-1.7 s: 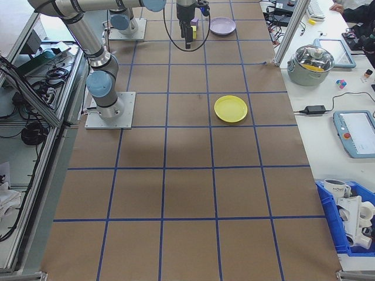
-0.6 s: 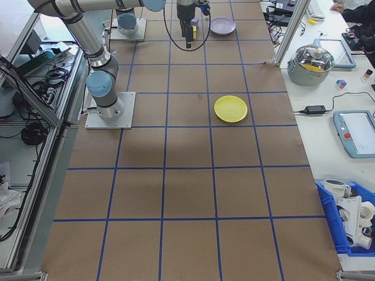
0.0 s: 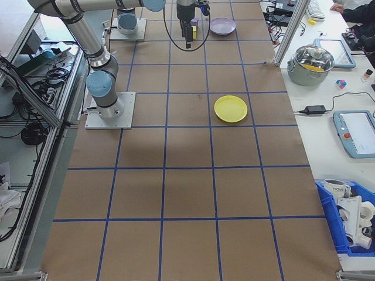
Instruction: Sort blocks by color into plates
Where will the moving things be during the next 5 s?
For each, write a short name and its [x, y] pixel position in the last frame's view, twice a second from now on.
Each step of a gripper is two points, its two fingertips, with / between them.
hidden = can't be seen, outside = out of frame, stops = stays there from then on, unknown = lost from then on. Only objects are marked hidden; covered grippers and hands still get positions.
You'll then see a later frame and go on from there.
purple block: [194, 23] [194, 23] [194, 23] [194, 23] [194, 23] [194, 22] [198, 18] [212, 8] [219, 8] [220, 15] [222, 23]
robot's left gripper: outside/[201, 5] [197, 9]/[199, 16] [197, 14]/[197, 21] [195, 16]/[195, 23] [194, 21]/[194, 25] [194, 23]/[194, 24] [194, 16]/[194, 17] [212, 2]/[211, 3] [224, 7]/[224, 8] [224, 13]/[225, 16] [224, 15]/[226, 21]

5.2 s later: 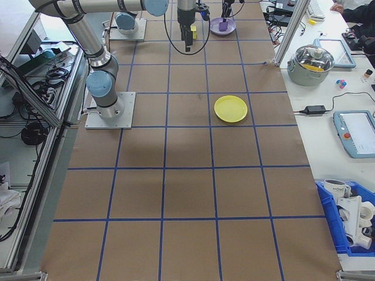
robot's left gripper: [224, 16]/[226, 22] [225, 15]/[227, 21] [220, 19]/[220, 26] [209, 25]/[209, 32] [199, 29]/[198, 36] [199, 28]/[198, 35] [199, 25]/[199, 31] stops

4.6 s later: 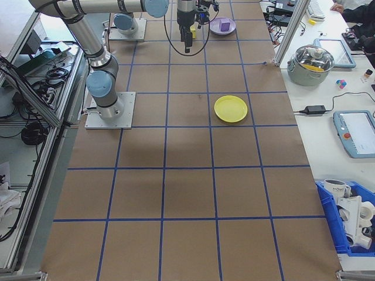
yellow block: [192, 32] [192, 32] [191, 32] [191, 33] [190, 34] [188, 38] [181, 51] [184, 55] [186, 59] [189, 64] [190, 67]
robot's left gripper: [198, 22]/[200, 29] [197, 23]/[198, 30] [193, 28]/[194, 33] [193, 33]/[193, 33] [193, 30]/[193, 31] [189, 41]/[189, 41] [182, 53]/[182, 54] [188, 58]/[189, 60] [190, 58]/[192, 64] stops

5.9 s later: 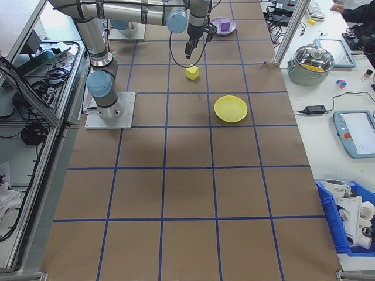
yellow block: [192, 73] [192, 73] [192, 73] [192, 73] [192, 73] [195, 71] [199, 71] [214, 80] [224, 91] [231, 102] [232, 107]
robot's left gripper: [208, 14]/[208, 20] outside outside outside outside outside outside outside outside stops
robot's right gripper: [195, 48]/[189, 58] [196, 47]/[188, 55] [194, 57]/[187, 64] [198, 62]/[191, 69] [196, 66]/[190, 73] [192, 73]/[192, 73] [200, 69]/[200, 69] [215, 72]/[215, 72] [229, 100]/[229, 100] [236, 106]/[236, 106] [232, 97]/[234, 109]

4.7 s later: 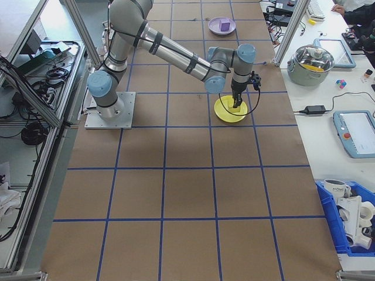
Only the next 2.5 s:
robot's right gripper: [235, 103]/[235, 105] [231, 98]/[233, 110] [232, 90]/[234, 102] [221, 62]/[222, 74] [199, 41]/[199, 52] [196, 36]/[197, 48]

